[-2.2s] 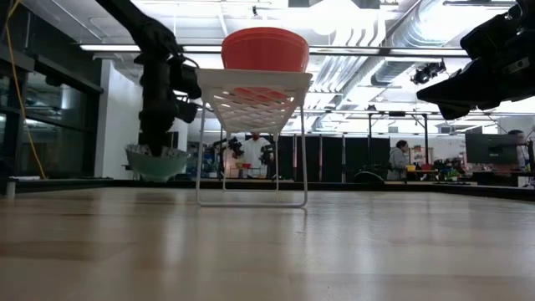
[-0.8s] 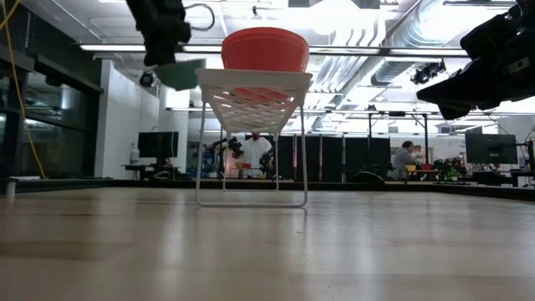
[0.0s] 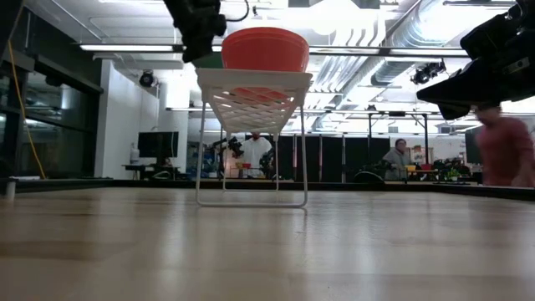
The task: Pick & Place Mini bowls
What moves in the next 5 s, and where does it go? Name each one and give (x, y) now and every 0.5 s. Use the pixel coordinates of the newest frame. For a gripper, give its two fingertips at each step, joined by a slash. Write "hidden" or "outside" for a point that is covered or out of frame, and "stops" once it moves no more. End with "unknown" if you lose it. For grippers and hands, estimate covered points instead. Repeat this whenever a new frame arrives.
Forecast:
pale green mini bowl: (215, 64) (239, 64) hidden hidden hidden hidden hidden hidden hidden hidden hidden
robot's left gripper: (213, 56)/(213, 55) (236, 48)/(236, 48) (248, 66)/(248, 66) (249, 68)/(249, 67) (248, 70)/(248, 70) (249, 76)/(249, 76) (249, 77)/(250, 75) (249, 76)/(250, 74) (247, 76)/(248, 76) (248, 76)/(249, 74) (245, 50)/(245, 49)

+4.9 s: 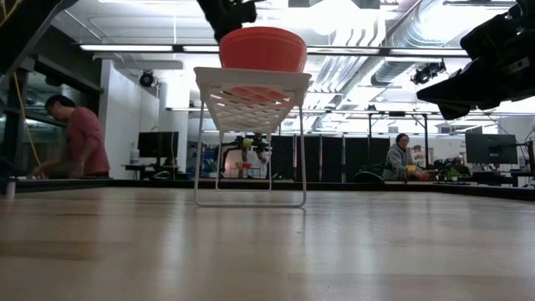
robot's left gripper: (248, 51)/(249, 50) (243, 54)/(243, 54) (264, 40)/(264, 40) outside (279, 36)/(279, 36) (244, 47)/(244, 47) (236, 70)/(236, 70) (237, 52)/(237, 52) (198, 19)/(198, 19) (150, 26)/(150, 26) (135, 35)/(135, 35)

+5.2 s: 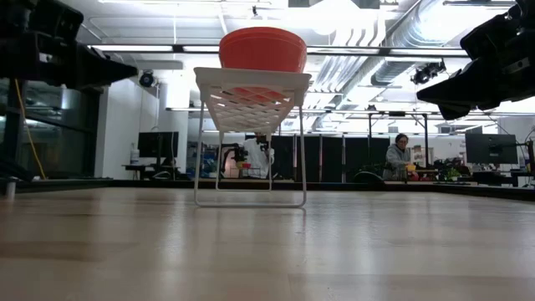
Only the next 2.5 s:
robot's left gripper: (135, 45)/(135, 45) (132, 65)/(132, 65) (125, 61)/(125, 61) (127, 57)/(127, 57) (127, 57)/(127, 57) unknown

